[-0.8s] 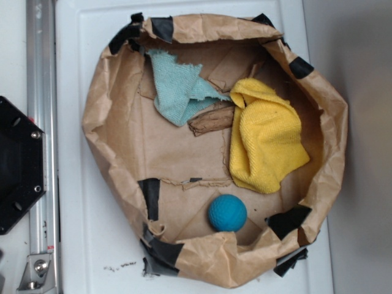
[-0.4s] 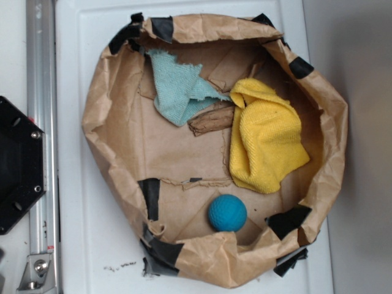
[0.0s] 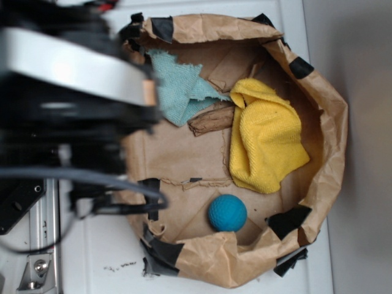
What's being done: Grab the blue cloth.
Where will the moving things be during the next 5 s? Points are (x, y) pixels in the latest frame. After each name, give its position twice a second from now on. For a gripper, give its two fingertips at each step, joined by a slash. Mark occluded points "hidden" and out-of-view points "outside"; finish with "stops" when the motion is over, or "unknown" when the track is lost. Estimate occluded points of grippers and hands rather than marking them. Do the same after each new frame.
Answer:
black robot gripper: (92, 156)/(92, 86) (166, 155)/(169, 93) (159, 116)/(174, 67) (169, 116)/(183, 70) (182, 120)/(194, 77) (189, 122)/(200, 81) (183, 119)/(197, 72) (173, 117)/(192, 60) (172, 122)/(192, 67) (171, 122)/(192, 72) (170, 114)/(192, 66)

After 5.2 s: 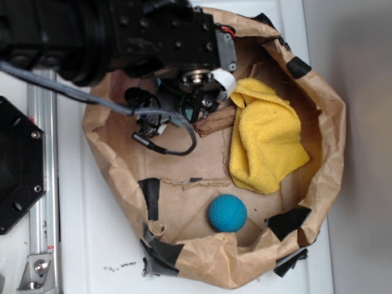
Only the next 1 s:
black robot gripper: (170, 111)/(192, 65) (179, 104)/(195, 67) (185, 95)/(193, 78)

